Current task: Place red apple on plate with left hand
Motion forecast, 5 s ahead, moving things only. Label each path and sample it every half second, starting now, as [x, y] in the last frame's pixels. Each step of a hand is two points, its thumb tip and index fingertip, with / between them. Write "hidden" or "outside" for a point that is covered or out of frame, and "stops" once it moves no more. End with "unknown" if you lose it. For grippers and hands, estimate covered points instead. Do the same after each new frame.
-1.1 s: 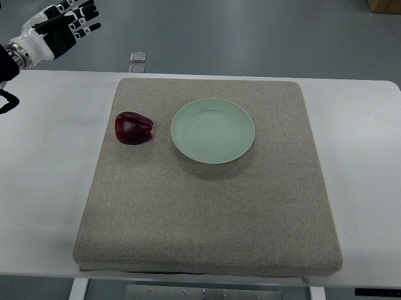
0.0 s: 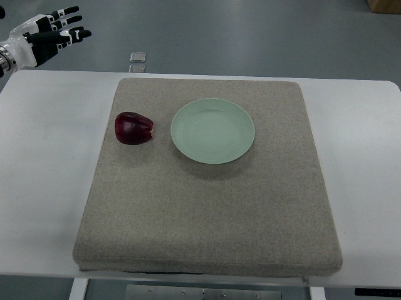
dark red apple: [134, 128] [134, 128] [134, 128] [134, 128] [134, 128] [134, 128] [139, 90] [145, 42] [190, 75] [201, 108] [204, 119]
black and white robot hand: [90, 33]/[78, 9] [102, 63]/[102, 22] [111, 106]/[122, 60] [119, 141]/[139, 97] [129, 147]/[152, 105] [130, 146]/[151, 115] [137, 110]/[156, 78] [145, 64]/[164, 28] [187, 96]/[208, 63] [197, 127]/[218, 98] [186, 110]/[198, 78]

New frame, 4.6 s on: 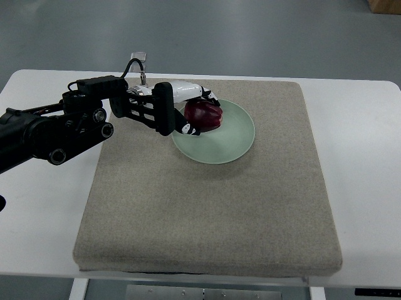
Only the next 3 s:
dark red apple: [203, 115] [205, 120] [206, 125] [208, 130] stops
black and white robot hand: [199, 133]/[220, 105] [182, 104]/[192, 72] [165, 74]/[165, 39] [148, 45]/[137, 6] [113, 48]/[114, 24] [96, 57]/[117, 36] [99, 64]/[121, 44]

